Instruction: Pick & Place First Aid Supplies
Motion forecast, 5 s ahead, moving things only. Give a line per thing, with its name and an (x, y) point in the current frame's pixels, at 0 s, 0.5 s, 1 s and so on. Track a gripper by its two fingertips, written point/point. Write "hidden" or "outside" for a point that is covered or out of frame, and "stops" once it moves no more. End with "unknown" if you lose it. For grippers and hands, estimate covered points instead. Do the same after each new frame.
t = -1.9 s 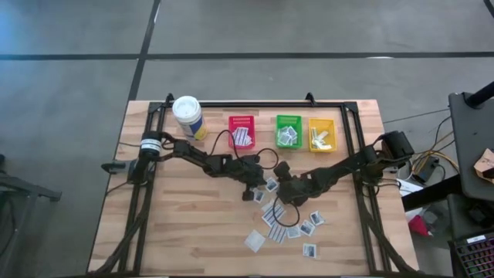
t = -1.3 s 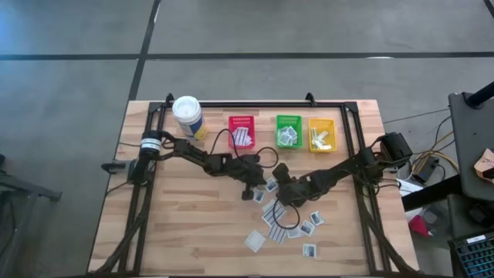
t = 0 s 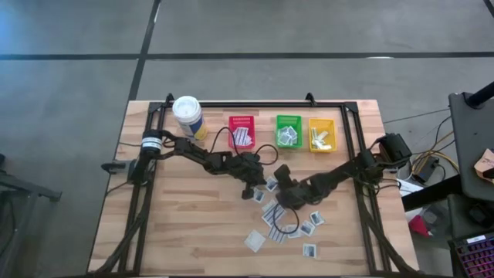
small square wipe packet: (271, 184) (271, 184) (271, 184) (272, 184) (278, 177) (281, 162) (288, 140) (286, 133) (286, 130) (286, 130) hidden
robot's left gripper: (261, 186)/(261, 186) (262, 186)/(262, 186) (262, 186)/(262, 186) (264, 183)/(264, 183) (262, 179)/(262, 179) (250, 174)/(250, 174) (241, 167)/(241, 167) (241, 167)/(241, 167) (241, 167)/(241, 167) (241, 174)/(241, 174) (241, 190)/(241, 190)
robot's right gripper: (278, 186)/(277, 184) (278, 187)/(277, 184) (277, 186)/(277, 185) (277, 186)/(277, 186) (282, 180)/(282, 180) (287, 169)/(287, 169) (293, 140)/(293, 140) (294, 128)/(294, 128) (290, 130)/(290, 130) (288, 129)/(290, 127) (285, 148)/(288, 145)

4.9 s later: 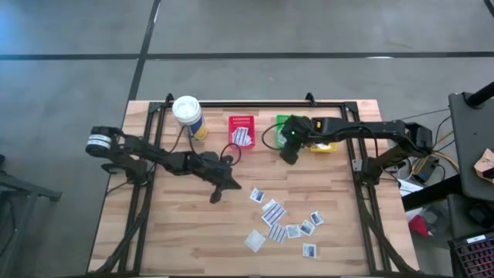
robot's left gripper: (240, 187)/(240, 187) (247, 194)/(247, 194) (252, 200)/(252, 200) (252, 198)/(252, 198) (251, 196)/(251, 196) (251, 196)/(251, 196) (252, 193)/(252, 193) stops
robot's right gripper: (285, 144)/(288, 140) (282, 168)/(283, 165) (274, 183)/(275, 180) (264, 191)/(265, 189) (263, 191)/(264, 187) (263, 193)/(264, 188) (263, 192)/(264, 190) (265, 189)/(265, 189) (266, 188)/(266, 188) (261, 186)/(262, 182) (262, 189)/(264, 184)

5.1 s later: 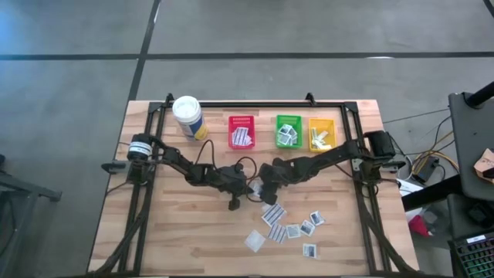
small square wipe packet: (258, 188) (259, 189) (259, 187) (261, 188) (268, 184) (276, 165) (284, 140) (286, 133) stops
robot's left gripper: (252, 192)/(252, 192) (252, 190)/(252, 190) (253, 189)/(253, 189) (254, 188)/(254, 188) (255, 185)/(255, 185) (255, 185)/(255, 185) (255, 185)/(255, 185) (256, 185)/(256, 185) (257, 186)/(257, 186) (259, 189)/(259, 189) (258, 201)/(258, 201)
robot's right gripper: (263, 190)/(264, 186) (266, 190)/(267, 188) (267, 193)/(268, 191) (268, 190)/(268, 190) (274, 184)/(274, 184) (278, 163)/(278, 163) (292, 134)/(292, 134) (296, 134)/(296, 134) (293, 132)/(295, 131) (290, 134)/(293, 132) (283, 159)/(283, 157)

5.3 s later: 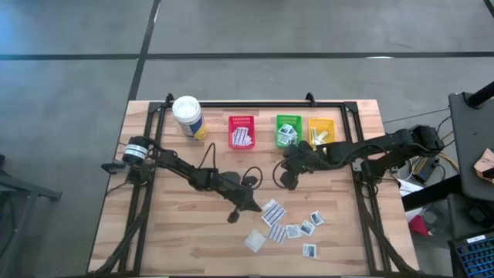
narrow white sachet: (269, 205) (269, 205) (269, 205) (268, 199) (267, 194) (265, 192) stops
robot's left gripper: (260, 210)/(260, 210) (265, 210)/(265, 210) (264, 207)/(264, 207) (265, 207)/(265, 207) (260, 196)/(260, 196) (260, 194)/(260, 194) (261, 193)/(261, 193) (261, 187)/(261, 187) (260, 187)/(260, 187) (260, 190)/(260, 190) (260, 193)/(260, 193)
robot's right gripper: (282, 167)/(282, 166) (282, 171)/(282, 170) (282, 170)/(282, 169) (282, 168)/(282, 168) (283, 175)/(284, 174) (280, 188)/(281, 187) (273, 194)/(273, 193) (268, 193)/(267, 190) stops

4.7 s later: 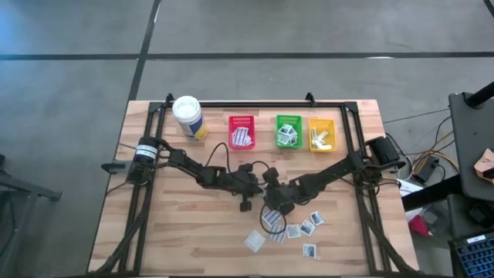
narrow white sachet: (263, 192) (263, 192) (265, 192) (275, 185) hidden hidden hidden hidden hidden hidden (321, 137)
robot's left gripper: (260, 192)/(260, 192) (260, 193)/(260, 193) (260, 189)/(260, 189) (257, 189)/(257, 189) (257, 186)/(257, 186) (258, 185)/(258, 185) (259, 184)/(259, 184) (259, 184)/(259, 184) (259, 179)/(259, 179) (264, 190)/(264, 190) (268, 212)/(268, 212)
robot's right gripper: (267, 193)/(265, 190) (266, 192)/(265, 191) (267, 191)/(267, 191) (280, 180)/(280, 180) (292, 159)/(292, 159) (310, 136)/(310, 136) (321, 134)/(321, 134) (320, 137)/(320, 137) (320, 134)/(323, 132) (311, 144)/(314, 142) (305, 162)/(307, 160)

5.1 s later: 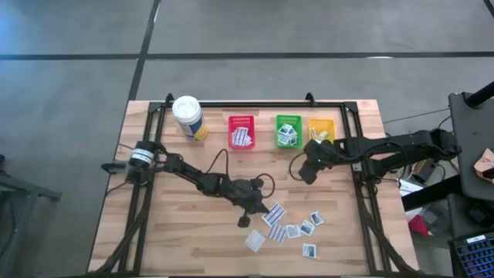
large blue-striped packet: (273, 214) (274, 208) (274, 202) (274, 198) stops
robot's left gripper: (268, 212)/(268, 212) (268, 214)/(268, 214) (266, 208)/(266, 208) (265, 195)/(265, 195) (266, 194)/(266, 194) (265, 201)/(265, 201) (263, 201)/(263, 201) stops
robot's right gripper: (304, 165)/(306, 163) (292, 172)/(293, 170) (290, 178)/(291, 176) (289, 188)/(290, 186) (289, 190)/(290, 188) (285, 193)/(286, 191) (277, 190)/(278, 187) (275, 187)/(278, 183) (275, 194)/(278, 190) (275, 196)/(276, 194) (276, 194)/(276, 194)

